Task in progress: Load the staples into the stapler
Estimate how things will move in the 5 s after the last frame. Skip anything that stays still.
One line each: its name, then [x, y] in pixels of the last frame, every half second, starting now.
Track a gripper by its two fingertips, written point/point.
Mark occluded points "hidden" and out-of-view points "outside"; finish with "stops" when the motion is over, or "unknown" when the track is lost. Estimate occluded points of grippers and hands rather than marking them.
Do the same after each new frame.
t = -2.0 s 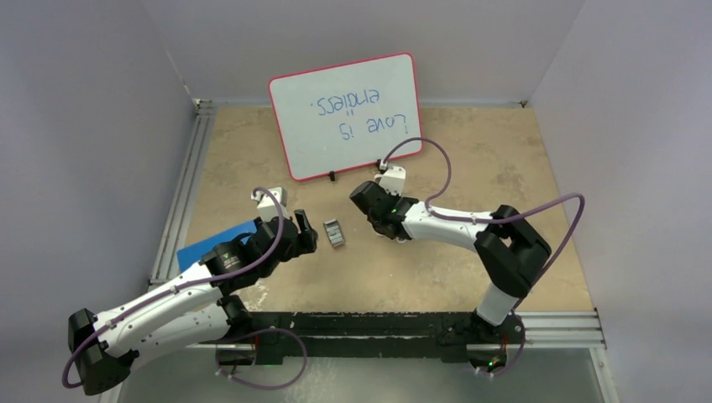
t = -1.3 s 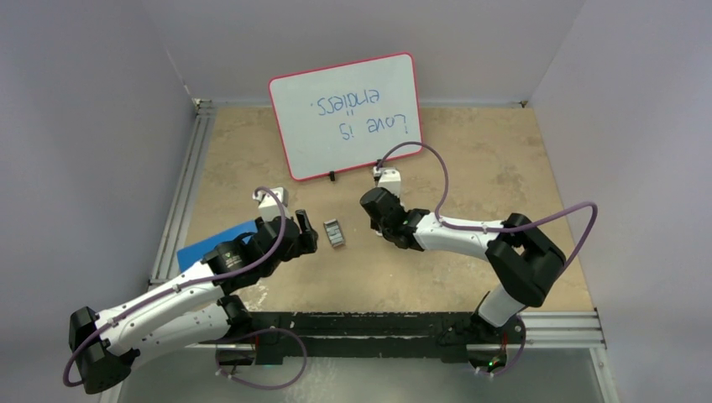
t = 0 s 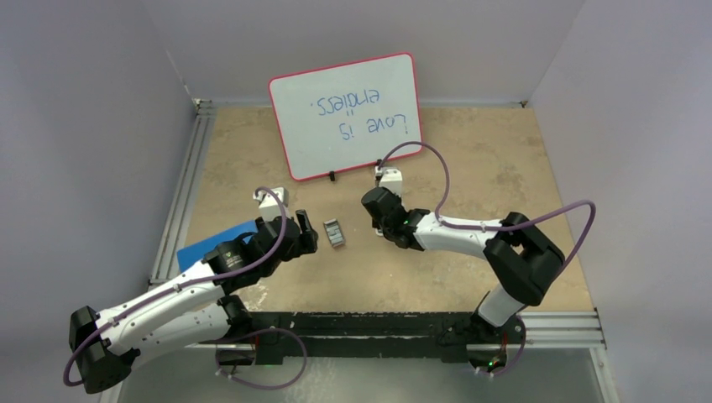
robot's right gripper: [379, 211]/[381, 211] [380, 212]/[382, 212] [379, 215]/[382, 214] [377, 216]/[383, 215] [372, 210]/[379, 209] [340, 213]/[349, 211] [330, 232]/[338, 230] stops

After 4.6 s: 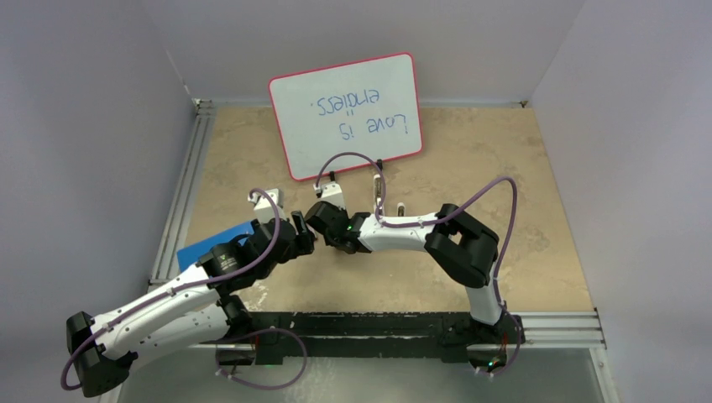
robot's right gripper: [331, 231]/[335, 230] [333, 227]/[336, 227] [363, 246]/[365, 246] [362, 255]/[371, 256] [355, 248]/[363, 247] [356, 251]/[364, 249] [360, 256]/[367, 255] stops

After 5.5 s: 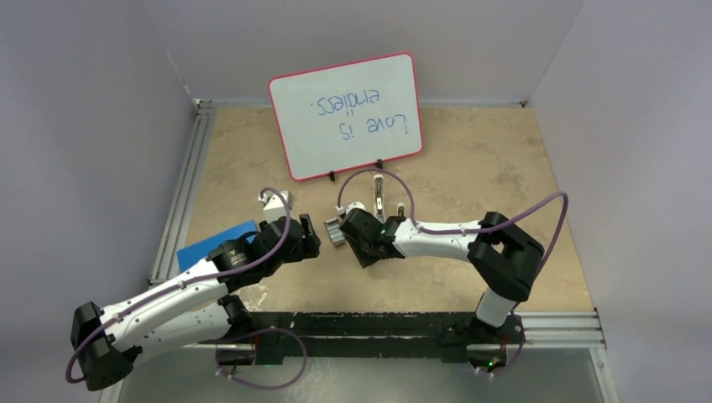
robot's right gripper: [363, 259]/[370, 255] [361, 262]/[368, 256] [362, 262]/[366, 259] [363, 260]/[365, 259] [373, 256]/[376, 255] [391, 219]/[395, 220] [405, 219]/[409, 220] [402, 220]/[405, 220] stops

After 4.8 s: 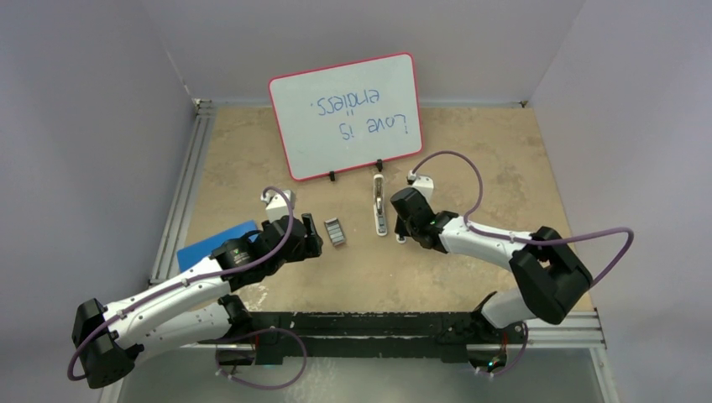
robot's left gripper: [297, 244]/[320, 240] [297, 244]/[321, 240] [297, 244]/[321, 240] [297, 244]/[321, 241] [301, 244]/[325, 242] [313, 245]/[338, 244] [345, 259]/[365, 262] [372, 261]/[385, 260] [386, 258]/[396, 255] [395, 251]/[399, 249] [397, 245]/[399, 244]
robot's right gripper: [400, 222]/[402, 223] [400, 224]/[403, 224] [397, 223]/[404, 223] [397, 222]/[404, 223] [390, 201]/[411, 205] [395, 203]/[408, 204] [398, 201]/[403, 202] [399, 207]/[405, 207] stops

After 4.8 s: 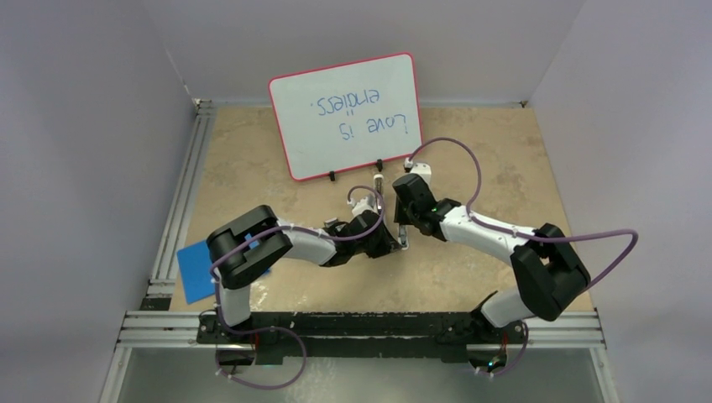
robot's left gripper: [397, 246]/[399, 245] [398, 246]/[399, 245] [399, 246]/[400, 245] [399, 246]/[400, 245] [399, 246]/[400, 245] [398, 245]/[401, 244] [394, 244]/[398, 243] [383, 250]/[387, 249] [374, 252]/[378, 251] [370, 252]/[375, 250] [369, 246]/[374, 245]
robot's right gripper: [398, 212]/[405, 212] [400, 213]/[406, 214] [403, 216]/[410, 216] [401, 222]/[407, 222] [401, 242]/[407, 242] [397, 239]/[410, 240] [399, 237]/[407, 238] [404, 237]/[418, 240] [407, 237]/[413, 238] [404, 239]/[410, 240] [399, 227]/[412, 230]

